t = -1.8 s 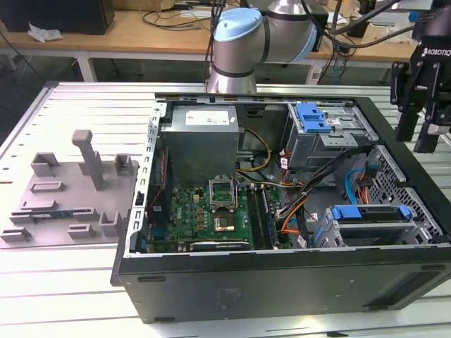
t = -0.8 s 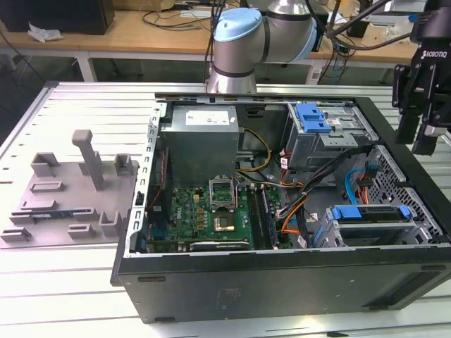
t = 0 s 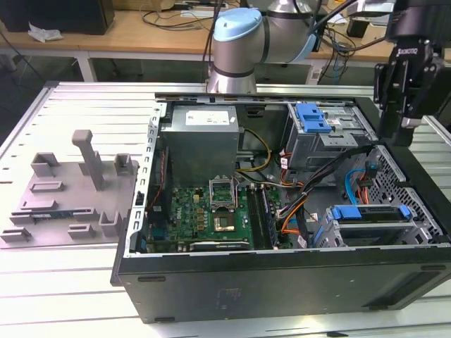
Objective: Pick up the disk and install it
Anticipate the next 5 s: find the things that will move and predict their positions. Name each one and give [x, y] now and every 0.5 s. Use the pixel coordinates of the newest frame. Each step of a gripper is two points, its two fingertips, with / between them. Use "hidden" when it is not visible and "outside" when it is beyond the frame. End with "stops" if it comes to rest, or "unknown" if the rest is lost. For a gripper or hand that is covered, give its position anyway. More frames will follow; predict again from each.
gripper: [387, 138]/[402, 145] [381, 140]/[394, 147] [374, 143]/[386, 149] [374, 146]/[386, 152] [376, 148]/[389, 152] [374, 150]/[387, 155] [373, 156]/[382, 160] [372, 158]/[380, 162] [372, 160]/[381, 164] [371, 161]/[380, 166] [372, 165]/[378, 168]

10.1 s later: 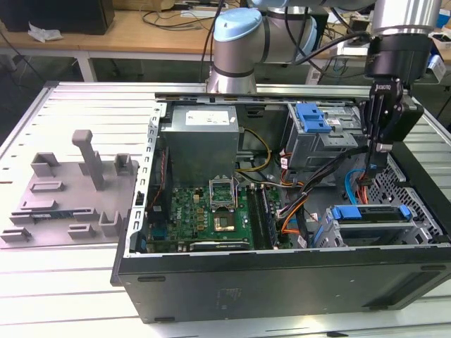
black SATA power connector with colored wires: [365, 182] [365, 182] [366, 182] [368, 183] [369, 183] [370, 183] [376, 186] [382, 191] stops
gripper: [375, 165]/[377, 166] [376, 167]/[378, 168] [377, 169]/[380, 171] [381, 170]/[383, 172] [384, 171]/[386, 173] [383, 172]/[385, 174] [387, 181]/[390, 184] [392, 189]/[394, 192] stops

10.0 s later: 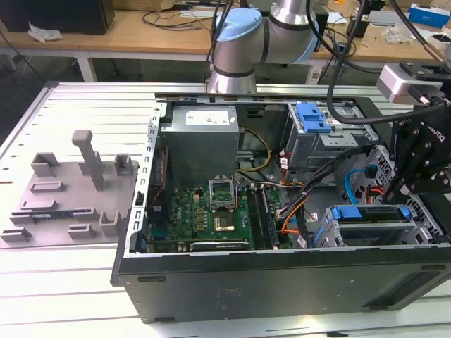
gripper: [393, 195]/[395, 199] [393, 196]/[395, 200] [392, 197]/[395, 201] [392, 197]/[394, 201] [392, 198]/[394, 202] [392, 200]/[394, 204] [391, 201]/[393, 205] [390, 202]/[393, 205] stops

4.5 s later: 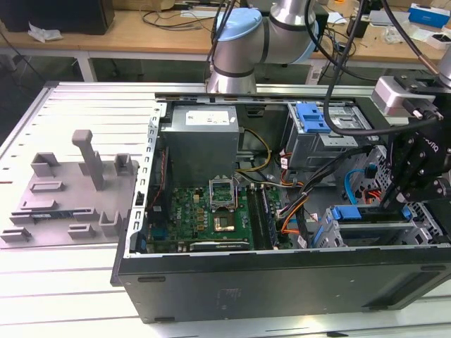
black SATA power connector with colored wires: [380, 200] [381, 199] [382, 198] [383, 197] [383, 196] [384, 195] stops
gripper: [389, 204]/[391, 208] [389, 204]/[391, 208] [390, 202]/[392, 206] [394, 197]/[396, 201] [394, 197]/[396, 201] [395, 195]/[398, 199] [396, 193]/[398, 197] stops

